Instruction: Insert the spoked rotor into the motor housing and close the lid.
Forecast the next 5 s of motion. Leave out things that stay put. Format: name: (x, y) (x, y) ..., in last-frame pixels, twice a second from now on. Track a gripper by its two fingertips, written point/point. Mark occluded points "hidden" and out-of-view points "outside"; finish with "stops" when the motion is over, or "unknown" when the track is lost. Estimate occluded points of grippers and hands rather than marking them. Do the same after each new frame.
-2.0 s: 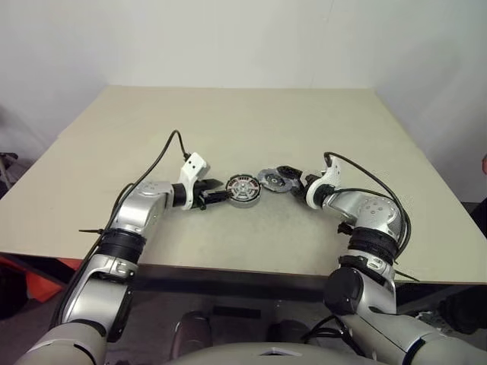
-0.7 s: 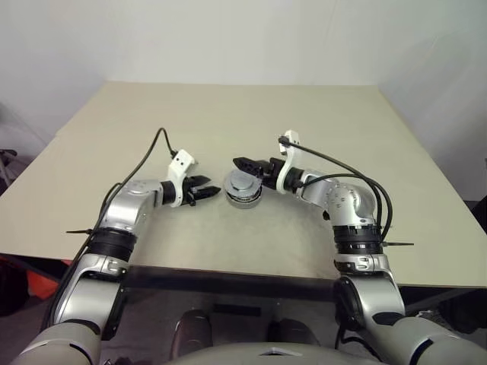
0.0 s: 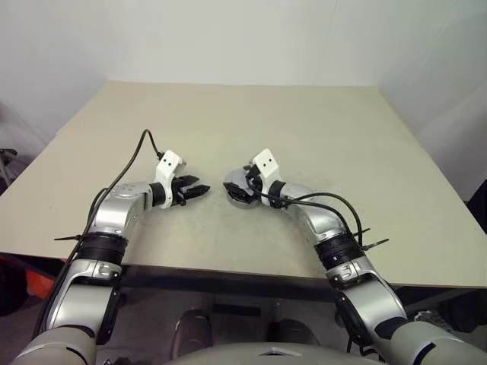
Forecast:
right gripper: (223, 183)/(243, 167) (225, 187)/(244, 170) (226, 189)/(244, 172) (228, 191)/(243, 175) (227, 190)/(243, 174) (228, 188)/(243, 173) (229, 187)/(245, 173) (230, 187)/(246, 173) stops

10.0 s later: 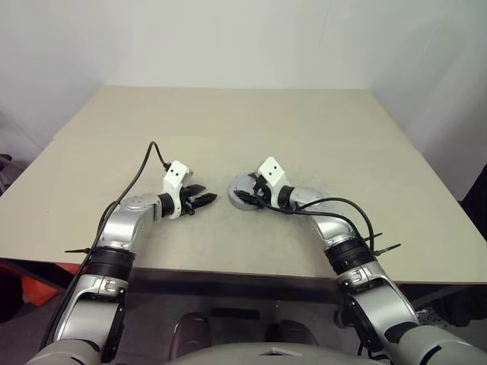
gray round lid: (246, 189) (247, 189) (248, 189) (251, 190) (256, 191) (255, 190) (251, 187) (249, 184) (249, 181) (247, 139) (231, 134)
round metal motor housing: (246, 194) (247, 194) (248, 195) (251, 195) (256, 196) (255, 195) (251, 192) (249, 190) (249, 186) (247, 144) (231, 140)
left gripper: (218, 195)/(206, 187) (233, 183)/(223, 178) (240, 182)/(233, 181) (240, 188)/(234, 187) (244, 189)/(237, 188) (244, 189)/(236, 187) (238, 187)/(232, 186) (235, 185)/(229, 185) (235, 181)/(229, 182) (208, 148)/(205, 157) (209, 127)/(212, 146)
right gripper: (233, 192)/(248, 175) (234, 192)/(248, 175) (234, 192)/(249, 175) (237, 182)/(255, 165) (251, 177)/(265, 168) (262, 190)/(269, 194) (248, 181)/(255, 193) (238, 177)/(246, 192) (236, 178)/(243, 190) (234, 132)/(240, 148) (217, 126)/(225, 145)

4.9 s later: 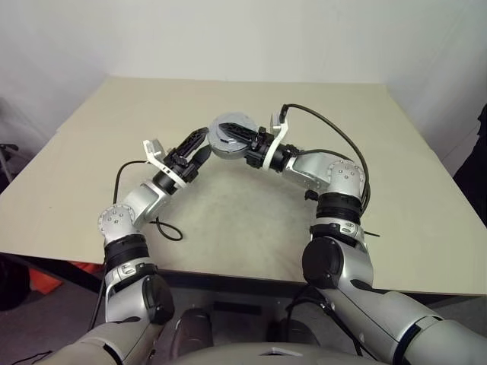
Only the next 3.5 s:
gray round lid: (232, 133) (229, 138) (229, 138) (228, 142) (211, 144) (162, 160) (145, 170) (147, 172)
round metal motor housing: (232, 139) (229, 144) (229, 144) (228, 148) (211, 149) (163, 165) (145, 175) (147, 176)
left gripper: (208, 128)/(212, 146) (213, 123)/(213, 144) (214, 124)/(214, 140) (215, 128)/(214, 142) (199, 132)/(200, 145) (149, 151)/(152, 164) (125, 156)/(129, 171) (126, 135)/(129, 144)
right gripper: (218, 125)/(226, 144) (214, 131)/(222, 150) (214, 133)/(221, 151) (211, 126)/(221, 154) (214, 131)/(227, 152) (223, 131)/(235, 148) (221, 134)/(234, 151) (221, 137)/(238, 144)

